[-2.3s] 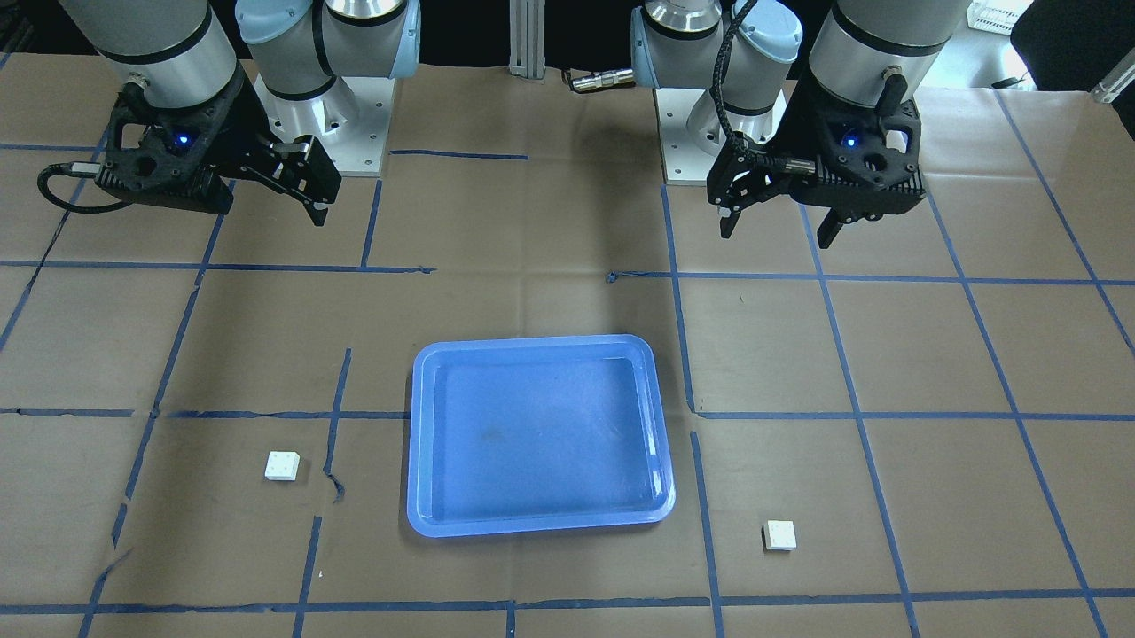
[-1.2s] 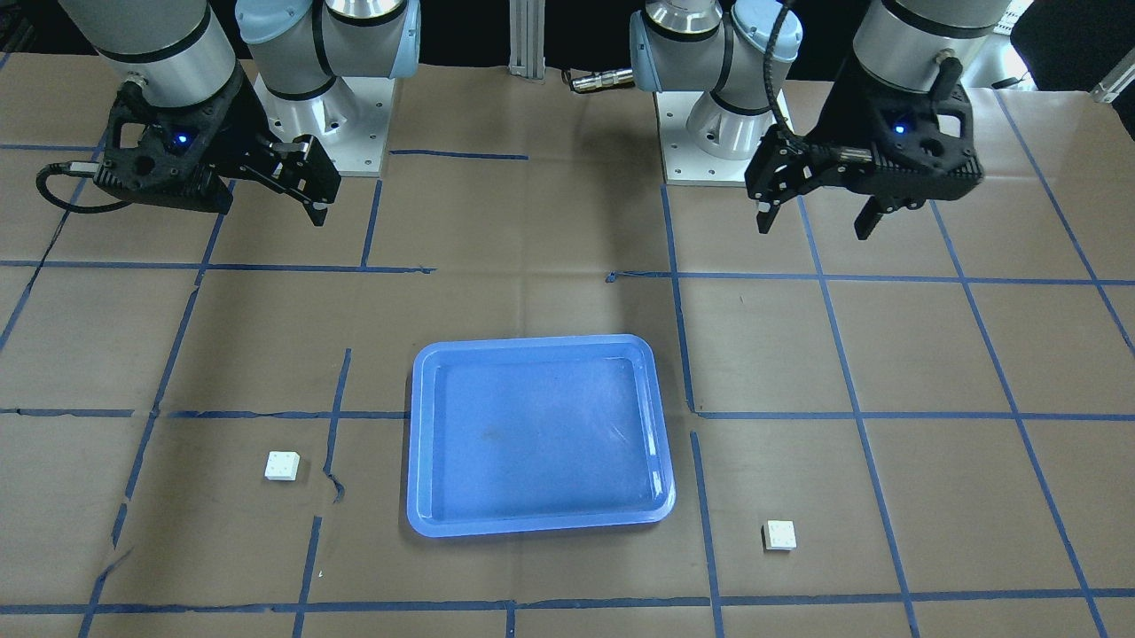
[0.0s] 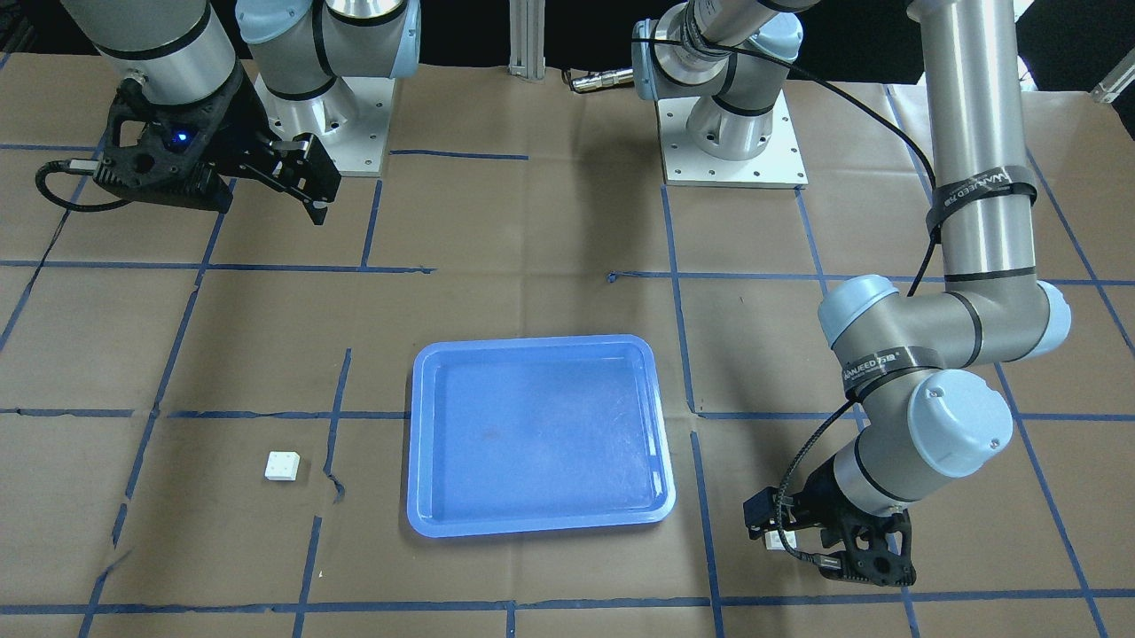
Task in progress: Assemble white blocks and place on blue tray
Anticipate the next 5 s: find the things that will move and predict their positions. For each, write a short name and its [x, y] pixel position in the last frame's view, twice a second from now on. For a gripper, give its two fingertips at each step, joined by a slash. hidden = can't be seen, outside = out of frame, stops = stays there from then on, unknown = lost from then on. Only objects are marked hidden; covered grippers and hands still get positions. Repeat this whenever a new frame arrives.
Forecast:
small white block: [778, 535] [781, 536] [784, 537] [688, 490] [598, 445] [568, 426] [560, 425] stops
robot's left gripper: [819, 539]/[752, 531] [797, 539]/[742, 533] [789, 538]/[764, 535] [720, 519]/[692, 506] [598, 453]/[584, 431] [564, 432]/[560, 409] [558, 441]/[554, 419] [557, 447]/[553, 417] [584, 420]/[572, 357] [643, 331]/[621, 266] [691, 290]/[658, 224]
robot's right gripper: [320, 221]/[234, 209] [316, 223]/[227, 216] [292, 239]/[199, 248] [250, 268]/[160, 305] [217, 307]/[149, 374] [212, 333]/[173, 410] [230, 366]/[210, 442] [245, 409]/[234, 481] [269, 428]/[261, 495] [283, 426]/[275, 490] [285, 434]/[278, 487]

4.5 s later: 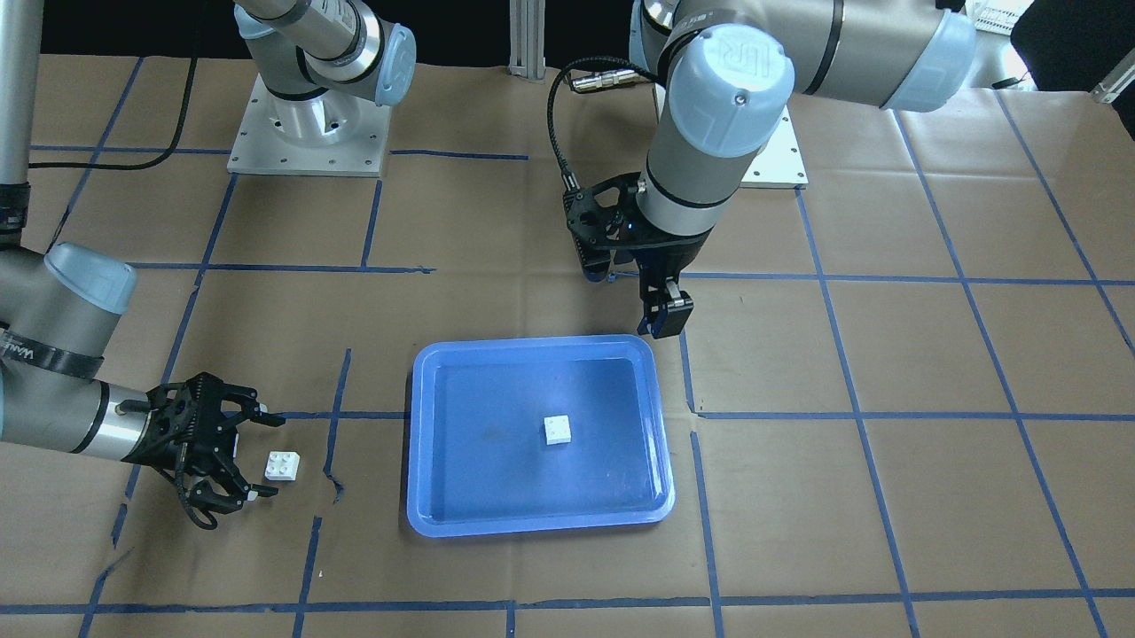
small white block: [282, 466] [282, 466] [279, 466] [291, 463] [353, 451] [450, 435] [497, 439] [518, 435] [525, 431] stops
robot's left gripper: [644, 329]/[622, 264] [692, 290]/[659, 224] [743, 276]/[680, 224] [758, 247]/[678, 222] [760, 235]/[678, 217] [760, 224]/[680, 214] [765, 216]/[682, 211] [774, 217]/[691, 212] stops
robot's right gripper: [283, 426]/[275, 490] [285, 434]/[278, 487] [284, 453]/[279, 478] [279, 456]/[274, 482] [355, 434]/[351, 461] [459, 419]/[458, 445] [508, 426]/[506, 451] [524, 422]/[523, 446] stops

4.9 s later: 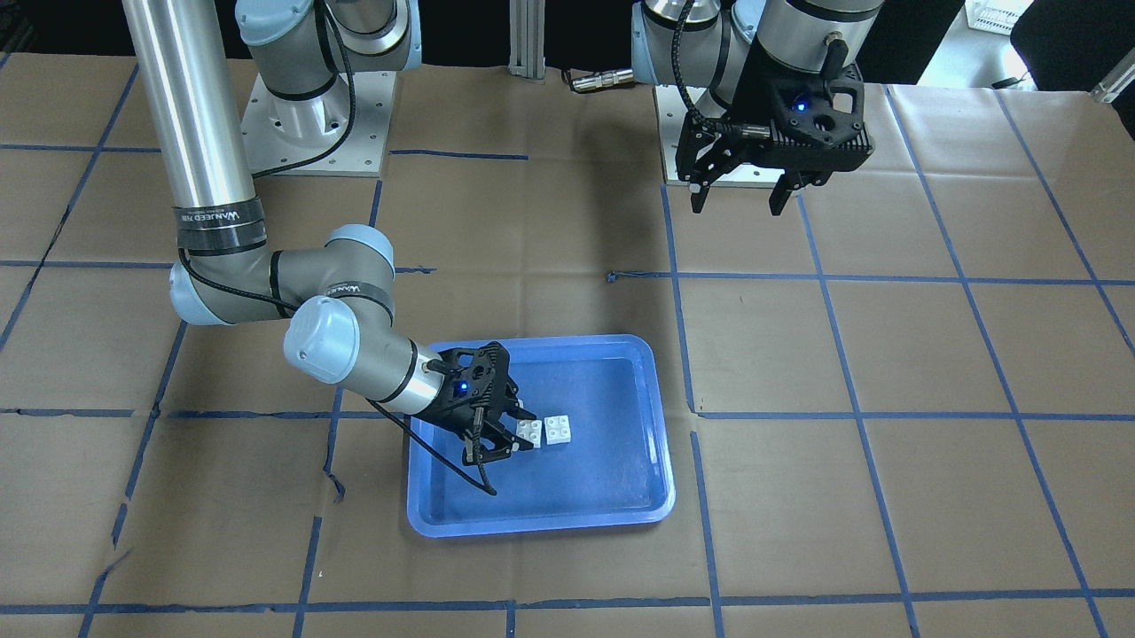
robot's left gripper: [768, 212]/[697, 209] [757, 215]/[704, 213] [738, 216]/[723, 216] [772, 211]/[702, 208] stops
robot's right gripper: [532, 422]/[529, 445] [536, 421]/[533, 444] [537, 421]/[534, 444] [537, 422]/[534, 445] [537, 422]/[535, 446] [538, 418]/[535, 449] [538, 415]/[534, 451] [520, 398]/[496, 460] [462, 380]/[411, 432] [373, 341]/[298, 366] [312, 270]/[224, 269]

